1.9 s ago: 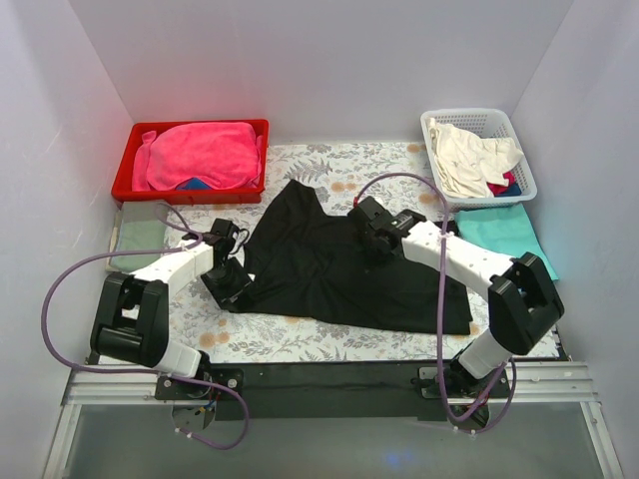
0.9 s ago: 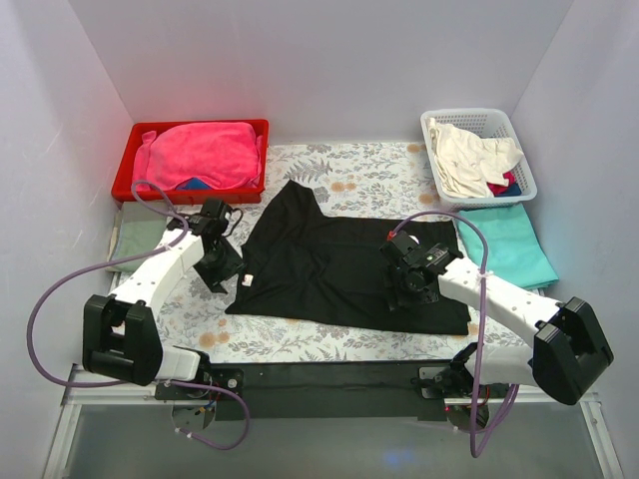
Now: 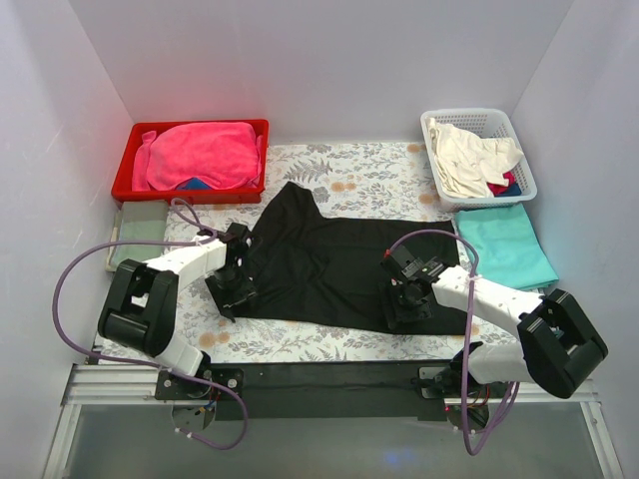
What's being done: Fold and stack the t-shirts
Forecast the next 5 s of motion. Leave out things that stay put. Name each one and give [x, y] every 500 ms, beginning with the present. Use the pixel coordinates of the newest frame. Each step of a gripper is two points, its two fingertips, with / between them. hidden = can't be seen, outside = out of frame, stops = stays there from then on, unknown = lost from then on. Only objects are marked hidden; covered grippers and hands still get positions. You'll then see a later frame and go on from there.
black t-shirt: [346, 269] [341, 280] stops
robot's left gripper: [241, 320]/[249, 308] [236, 340]/[244, 327] [235, 304]/[243, 290] [261, 229]/[269, 220] [277, 188]/[285, 182] [278, 200]/[287, 195] [280, 201]/[288, 195] [281, 195]/[281, 195] [278, 197]/[278, 197] [280, 179]/[280, 179] [279, 189]/[279, 189]
robot's right gripper: [389, 326]/[411, 322] [391, 335]/[412, 332] [394, 332]/[416, 330] [382, 284]/[404, 280] [377, 279]/[398, 276] [375, 278]/[395, 275] [375, 280]/[394, 277] [376, 279]/[396, 277] [390, 235]/[410, 235] [427, 221]/[448, 224] [437, 222]/[456, 225]

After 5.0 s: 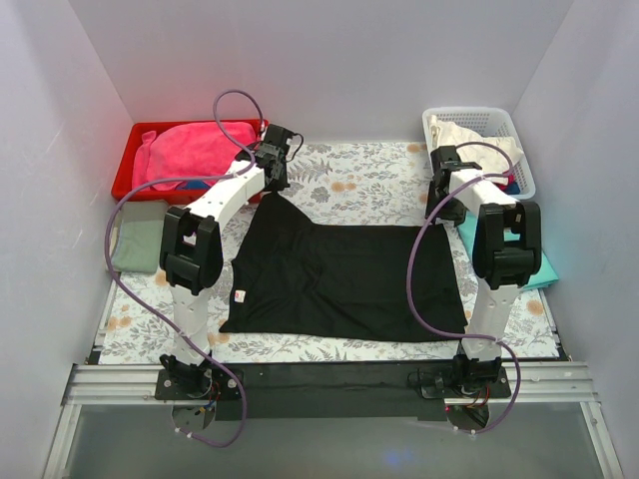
robot's left gripper: [279, 189]/[279, 189] [279, 190]/[279, 190] [264, 184]/[264, 184] [261, 195]/[261, 195] [263, 202]/[263, 202] [264, 203]/[264, 203] [266, 203]/[266, 203] [267, 202]/[267, 202] [268, 204]/[268, 204] [268, 204]/[268, 204] [275, 177]/[275, 177]
robot's right gripper: [437, 222]/[456, 225] [436, 226]/[450, 229] [435, 227]/[448, 229] [429, 227]/[443, 229] [422, 227]/[434, 227] [450, 231]/[462, 232] [451, 217]/[463, 218] [430, 208]/[443, 209] [423, 222]/[434, 223] [431, 221]/[431, 221] [443, 200]/[443, 200]

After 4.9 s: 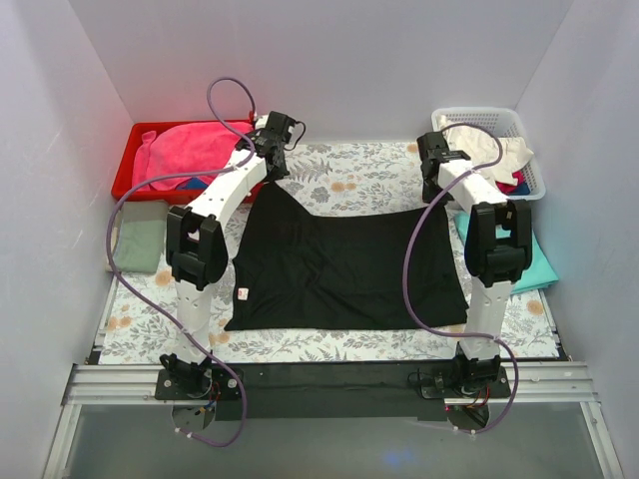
black t-shirt: [342, 266] [349, 264] [347, 266] [349, 279] [351, 284] [351, 285] [351, 285] [351, 285] [351, 285] [351, 285] [350, 275]
robot's left gripper: [275, 178]/[275, 178] [270, 193]/[270, 193] [258, 191]/[258, 191] [252, 230]/[252, 230] [253, 261]/[253, 261] [251, 276]/[255, 270] [255, 261]/[258, 256] [269, 262]/[271, 259] [271, 267]/[272, 264] [265, 255]/[267, 253] [274, 231]/[274, 231]
robot's right gripper: [441, 204]/[441, 204] [454, 203]/[454, 203] [458, 222]/[458, 222] [460, 241]/[460, 241] [465, 266]/[465, 266] [460, 268]/[477, 271] [451, 256]/[466, 259] [438, 266]/[450, 269] [443, 287]/[454, 290] [452, 264]/[461, 266] [444, 241]/[454, 243]

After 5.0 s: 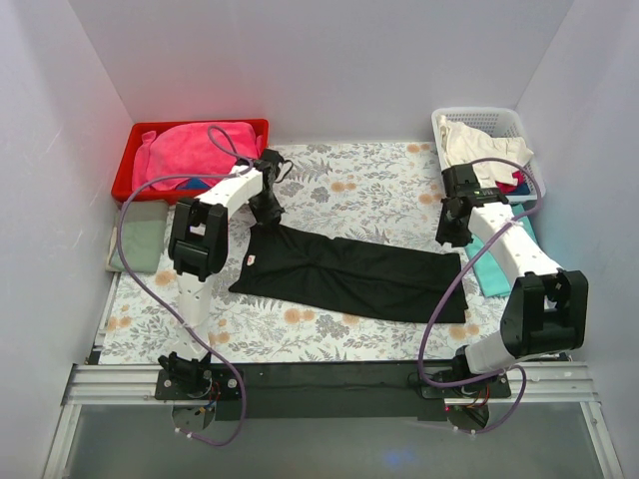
black t-shirt: [350, 274] [349, 272] [349, 272] [349, 272] [349, 272] [349, 272] [349, 272] [349, 272] [349, 272] [349, 272] [363, 253]
robot's left gripper: [274, 229]/[274, 229] [276, 219]/[282, 212] [292, 235]/[298, 229] [297, 250]/[303, 244] [298, 251]/[304, 246] [299, 249]/[299, 249] [296, 247]/[296, 247] [293, 271]/[297, 267] [286, 267]/[290, 263] [289, 266]/[293, 262] [307, 221]/[311, 216]
robot's right gripper: [443, 242]/[453, 244] [432, 245]/[441, 247] [428, 247]/[438, 248] [430, 247]/[439, 248] [430, 247]/[440, 248] [431, 248]/[440, 249] [431, 250]/[440, 251] [431, 250]/[440, 251] [430, 250]/[439, 251] stops

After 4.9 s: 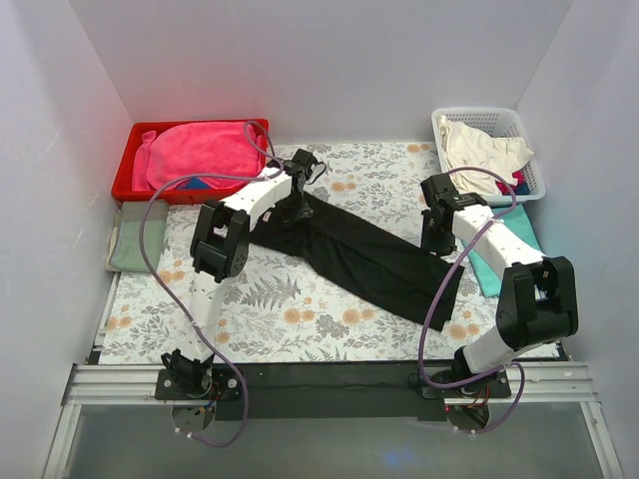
black t-shirt: [360, 255] [375, 237] [370, 231] [366, 235] [336, 241] stops
robot's left gripper: [301, 229]/[304, 225] [327, 192]/[332, 187] [326, 155]/[334, 146] [317, 142]/[326, 131] [299, 169]/[308, 157] [288, 195]/[298, 183] [295, 269]/[305, 258] [293, 304]/[302, 293] [295, 317]/[304, 306] [296, 324]/[305, 313] [298, 330]/[307, 320]
robot's right gripper: [427, 253]/[437, 254] [414, 252]/[424, 252] [403, 293]/[413, 291] [382, 317]/[390, 314] [303, 315]/[307, 312] [323, 269]/[337, 263] [361, 298]/[388, 292] [361, 311]/[381, 308] [359, 315]/[380, 313] [359, 317]/[378, 315] [365, 321]/[373, 320]

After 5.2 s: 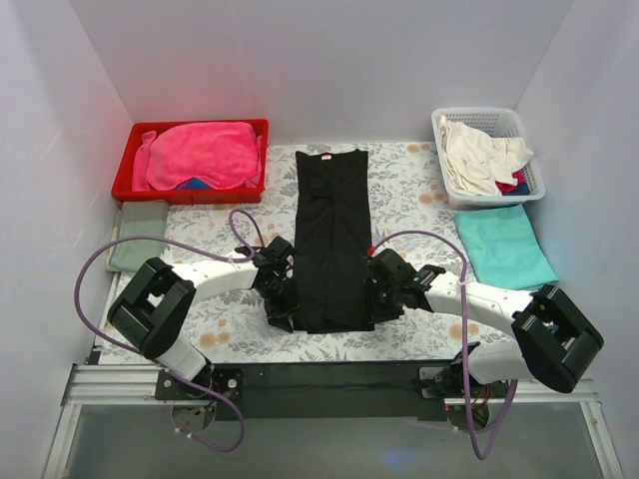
black t-shirt: [332, 242] [332, 242] [333, 243] [334, 245] [334, 246] [334, 234] [334, 218] [333, 211] stops
robot's left gripper: [298, 330]/[306, 321] [293, 321]/[300, 312] [311, 314]/[311, 314] [297, 319]/[297, 319] [302, 315]/[302, 315] [310, 281]/[310, 281] [316, 232]/[316, 232] [312, 202]/[312, 202] [307, 182]/[309, 178] [313, 212]/[313, 212] [317, 212]/[317, 212]
robot's right gripper: [365, 321]/[372, 320] [365, 321]/[373, 320] [367, 322]/[369, 321] [377, 324]/[377, 324] [375, 323]/[375, 323] [365, 290]/[365, 290] [369, 236]/[369, 236] [367, 209]/[367, 209] [364, 175]/[379, 176] [357, 212]/[370, 212] [349, 218]/[360, 217]

